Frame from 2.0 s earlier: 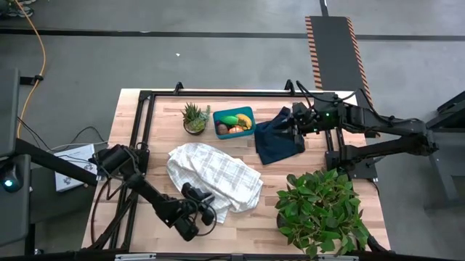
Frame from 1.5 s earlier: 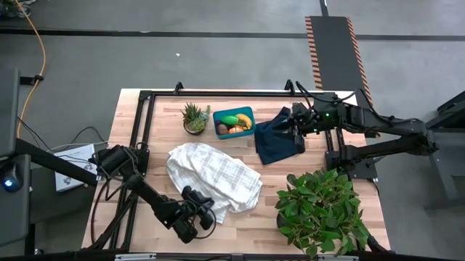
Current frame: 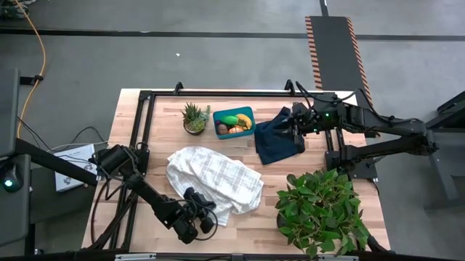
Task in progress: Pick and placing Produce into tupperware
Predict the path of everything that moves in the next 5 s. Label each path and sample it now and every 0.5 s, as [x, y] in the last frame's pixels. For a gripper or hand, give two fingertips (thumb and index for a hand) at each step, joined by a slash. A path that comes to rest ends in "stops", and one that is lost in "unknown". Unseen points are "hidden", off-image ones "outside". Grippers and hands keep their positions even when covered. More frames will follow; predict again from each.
robot's left gripper: [214, 204]/[215, 206] [219, 209]/[219, 211] [225, 211]/[226, 212] [226, 185]/[227, 186] [222, 156]/[223, 158] [220, 130]/[220, 132] [218, 111]/[218, 112] [229, 108]/[229, 109] [233, 122]/[233, 122] [235, 122]/[235, 123] [236, 119]/[237, 123]
robot's right gripper: [272, 133]/[272, 128] [273, 134]/[273, 129] [272, 133]/[272, 128] [272, 134]/[272, 129] [272, 140]/[271, 135] [270, 134]/[270, 128] [269, 127]/[270, 121] [270, 121]/[271, 117] [270, 119]/[272, 114] [265, 122]/[267, 117] [263, 123]/[265, 119]

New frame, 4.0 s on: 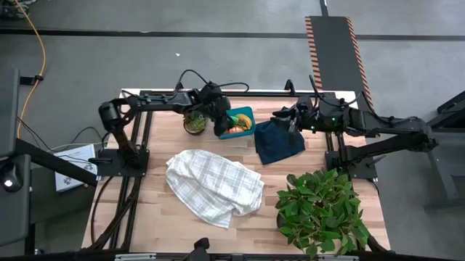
robot's left gripper: [233, 122]/[233, 122] [235, 122]/[235, 123] [236, 119]/[237, 123] [240, 123]/[241, 125] [235, 112]/[235, 112] [220, 113]/[220, 113] [201, 116]/[201, 116] [190, 131]/[190, 131] [187, 142]/[187, 142] [175, 144]/[175, 144] [174, 155]/[174, 155]
robot's right gripper: [270, 119]/[272, 114] [265, 122]/[267, 117] [263, 123]/[265, 119] [264, 124]/[266, 120] [283, 116]/[284, 111] [299, 115]/[299, 114] [301, 126]/[301, 126] [314, 128]/[314, 128] stops

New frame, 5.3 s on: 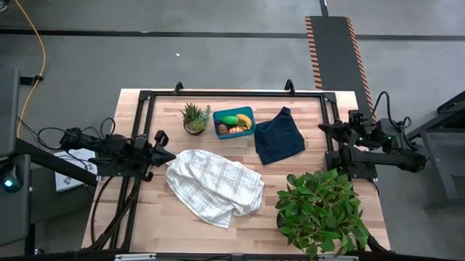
robot's left gripper: [176, 158]/[176, 158] [177, 158]/[177, 158] [178, 171]/[178, 171] stops
robot's right gripper: [317, 126]/[317, 126] [317, 124]/[317, 124] [316, 125]/[316, 125] [319, 126]/[319, 126] [343, 127]/[343, 127] [343, 135]/[343, 135] [342, 128]/[342, 128] [325, 136]/[325, 136] [310, 143]/[310, 143] [298, 147]/[298, 147] [293, 151]/[293, 151]

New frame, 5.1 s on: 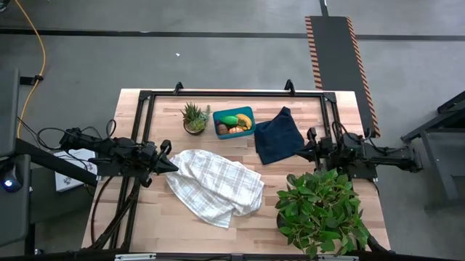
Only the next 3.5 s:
human hand: outside outside outside outside outside [0, 185]/[9, 174] [0, 183]/[6, 169] [0, 182]/[2, 167]

